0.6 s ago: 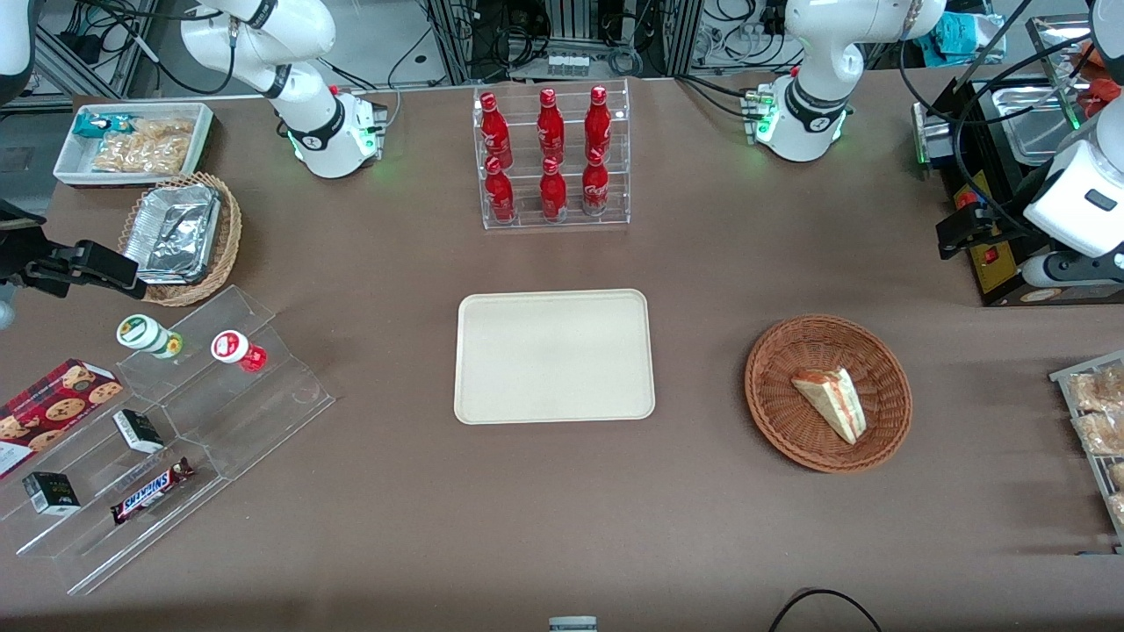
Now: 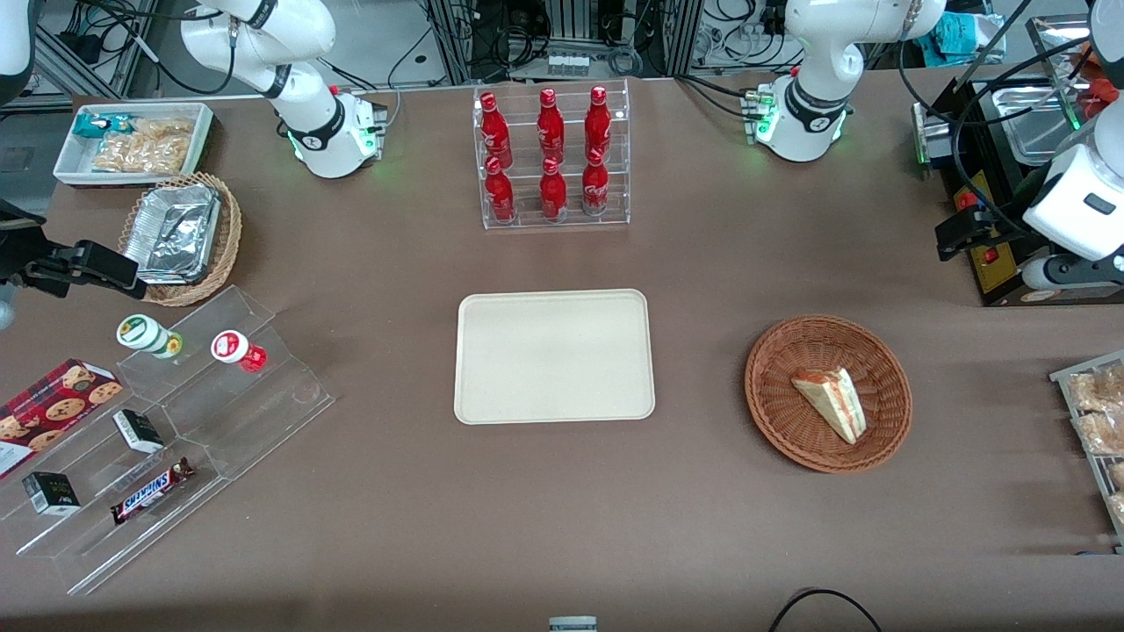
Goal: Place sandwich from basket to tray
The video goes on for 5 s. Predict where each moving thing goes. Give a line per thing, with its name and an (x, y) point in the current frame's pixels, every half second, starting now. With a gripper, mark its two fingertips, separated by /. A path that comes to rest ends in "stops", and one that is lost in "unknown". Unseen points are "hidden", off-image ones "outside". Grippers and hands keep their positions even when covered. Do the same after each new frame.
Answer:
triangular sandwich: (832, 402) (832, 402) (832, 402) (832, 402) (831, 404) (769, 392) (650, 364) (569, 348) stops
gripper: (943, 255)/(1019, 247) (893, 315)/(953, 290) (835, 387)/(877, 354) (820, 402)/(856, 371) (818, 402)/(838, 384) (790, 384)/(803, 372) (628, 340)/(643, 332) (563, 322)/(579, 319) (557, 333)/(573, 332) (550, 341)/(576, 339) (563, 345)/(616, 338)

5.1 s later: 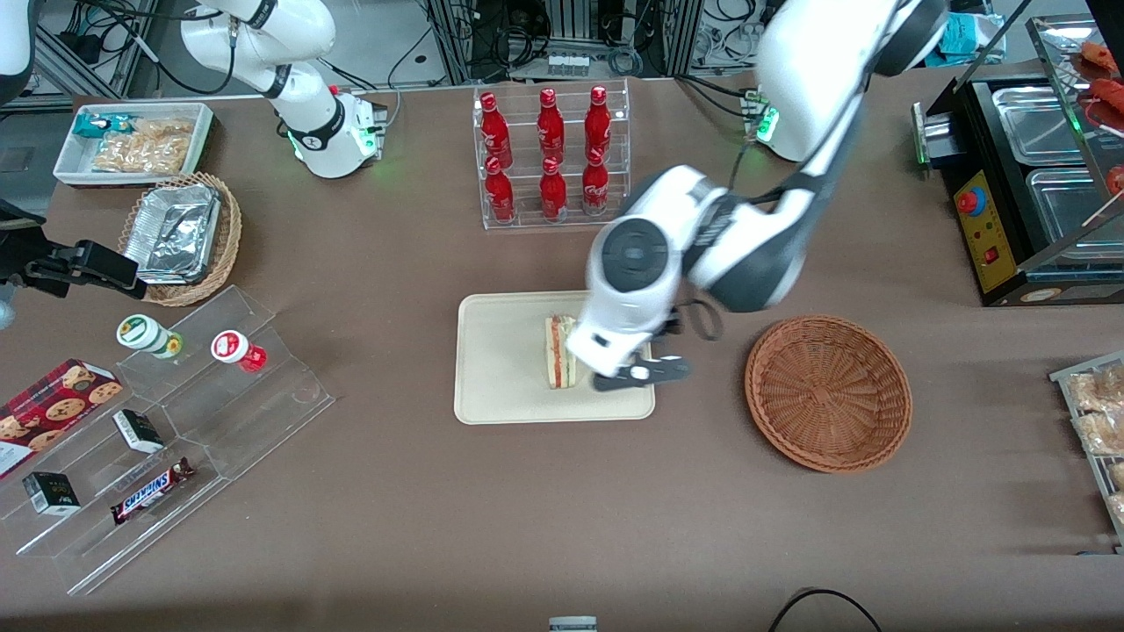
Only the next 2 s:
gripper: (597, 346)/(652, 337) (740, 311)/(802, 304) (850, 259)/(919, 247) (900, 258)/(971, 245) (907, 258)/(977, 244)

